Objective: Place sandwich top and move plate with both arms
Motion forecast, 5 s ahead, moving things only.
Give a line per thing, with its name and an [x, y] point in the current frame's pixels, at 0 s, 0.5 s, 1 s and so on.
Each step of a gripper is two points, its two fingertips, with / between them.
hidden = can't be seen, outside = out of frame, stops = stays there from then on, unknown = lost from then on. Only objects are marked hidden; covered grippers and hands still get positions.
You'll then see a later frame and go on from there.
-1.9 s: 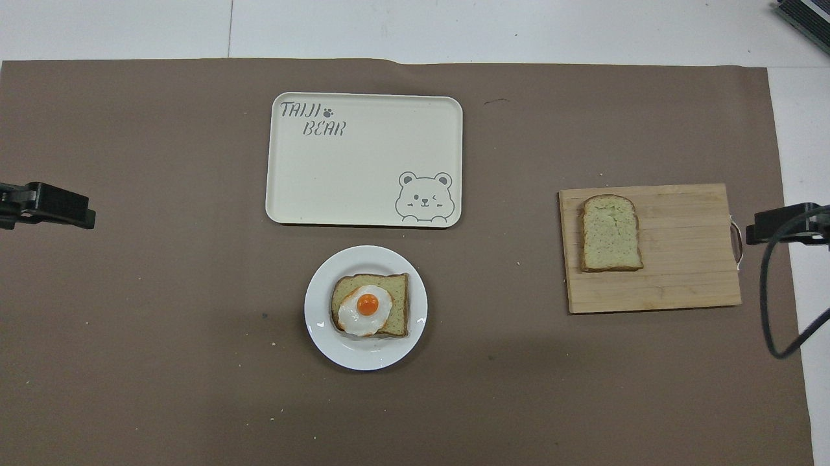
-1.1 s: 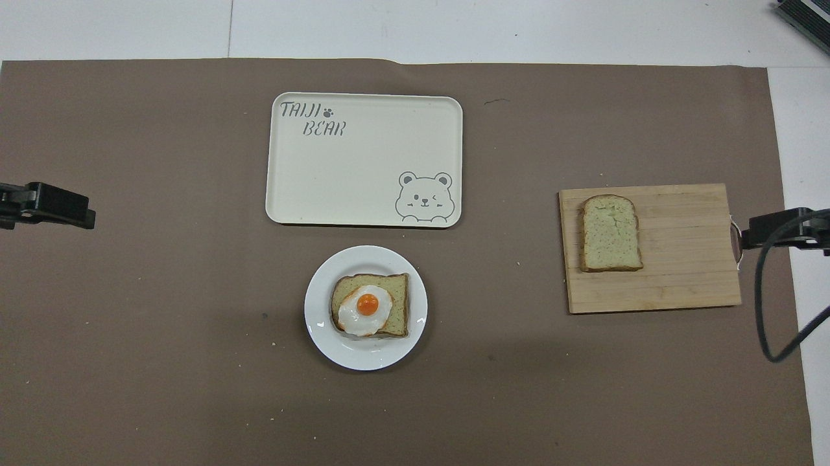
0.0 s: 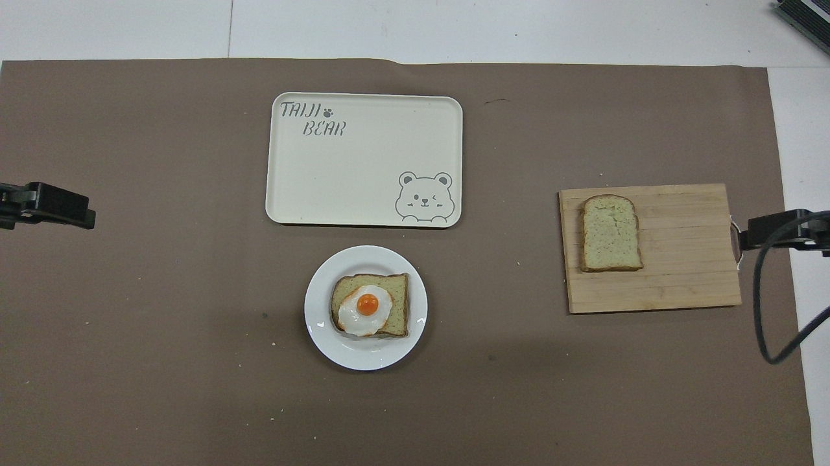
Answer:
right gripper: [739, 241]/[746, 242] [739, 241]/[746, 242] [739, 241]/[746, 242] [739, 241]/[746, 242] [739, 240]/[746, 241] [718, 217]/[725, 219] [671, 184]/[679, 187] [642, 170]/[650, 174] [633, 174]/[641, 179] [610, 205]/[622, 210] [606, 212]/[619, 217]

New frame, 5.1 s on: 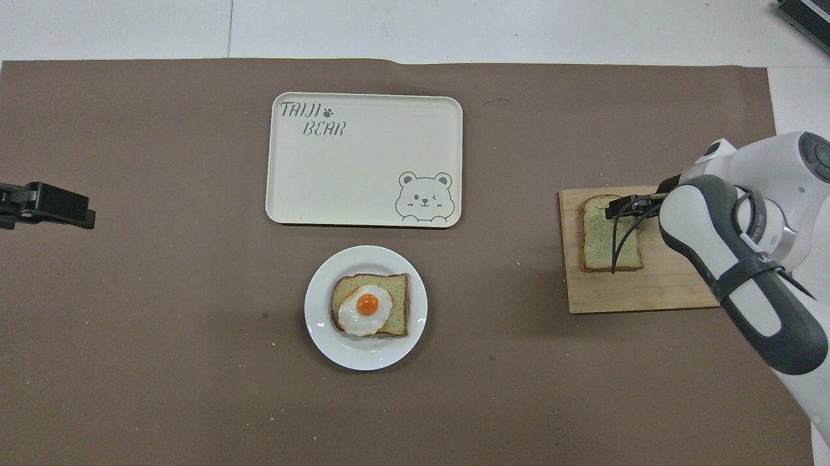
plain bread slice: [611, 233] [611, 233] [611, 233] [608, 232] [605, 232] [591, 231] [518, 246] [403, 279] [376, 290] [363, 302] [365, 304]
right gripper: [606, 212]/[619, 217] [610, 214]/[619, 217] [618, 213]/[623, 216] [619, 211]/[622, 214] [618, 209]/[620, 213] [610, 206]/[612, 210] [539, 221]/[541, 225] [425, 251]/[428, 255] [394, 262]/[396, 266] [377, 275]/[379, 278] [377, 277]/[379, 281]

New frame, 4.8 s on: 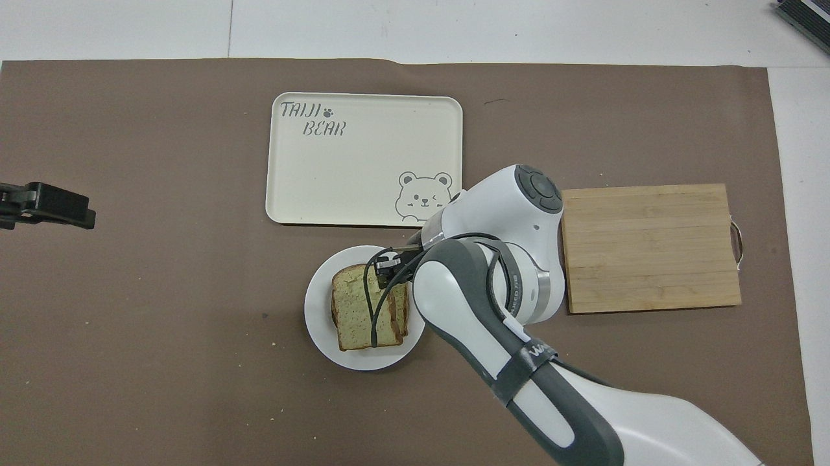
right gripper: [377, 278]/[380, 282] [376, 276]/[379, 280] [377, 270]/[382, 276] [409, 237]/[417, 243] [447, 210]/[456, 216] [490, 193]/[500, 198] [578, 199]/[586, 203] [646, 215]/[654, 218] [700, 223]/[708, 225] [735, 235]/[743, 236] [747, 248]/[753, 249]

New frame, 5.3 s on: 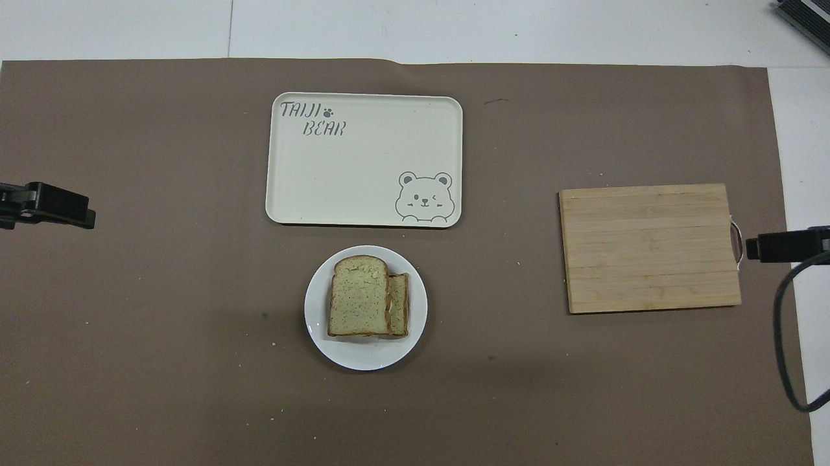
left gripper: [95, 219]/[87, 220] [95, 219]/[87, 220] [95, 219]/[87, 220] [103, 222]/[95, 224] [155, 241]/[146, 243] [220, 252]/[209, 254] [261, 258]/[250, 261] [280, 270]/[270, 273] [297, 281]/[288, 285] [318, 290]/[309, 294] [322, 292]/[313, 295]

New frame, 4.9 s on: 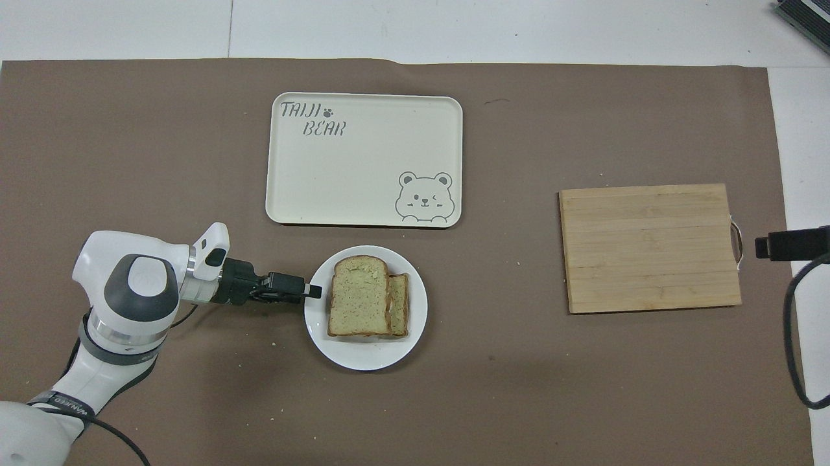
plain bread slice: [359, 296] [359, 296] [359, 296] [367, 291] [370, 288] [353, 282] [343, 281] [338, 253] [332, 207] [345, 160] [355, 140]
round white plate: [366, 308] [366, 308] [366, 308] [372, 306] [370, 306] [352, 300] [342, 299] [341, 272] [335, 224] [349, 178] [359, 159]
bread slice with fried egg: [371, 306] [371, 306] [371, 306] [377, 300] [376, 297] [359, 289] [349, 289] [349, 259] [344, 211] [357, 164] [366, 146]
left gripper: [322, 291]/[313, 295] [323, 292]/[314, 296] [324, 294]/[315, 296] [322, 298]/[318, 299] [319, 297]/[315, 298] [300, 292]/[298, 293] [290, 291]/[287, 293] [287, 268]/[284, 269] [281, 227]/[278, 230] [295, 185]/[293, 188] [309, 168]/[306, 171]

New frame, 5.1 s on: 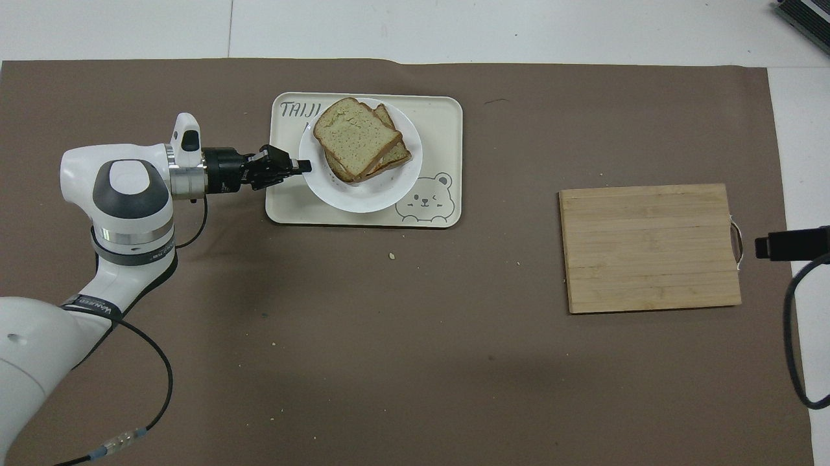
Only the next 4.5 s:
left gripper: [311, 166]/[309, 168] [311, 162]/[309, 164] [313, 161]/[309, 165] [315, 159]/[305, 168] [303, 157]/[289, 172] [282, 163]/[267, 175] [229, 181]/[217, 185] [146, 214]/[137, 215] [89, 244]/[81, 246] [44, 265]/[37, 266]

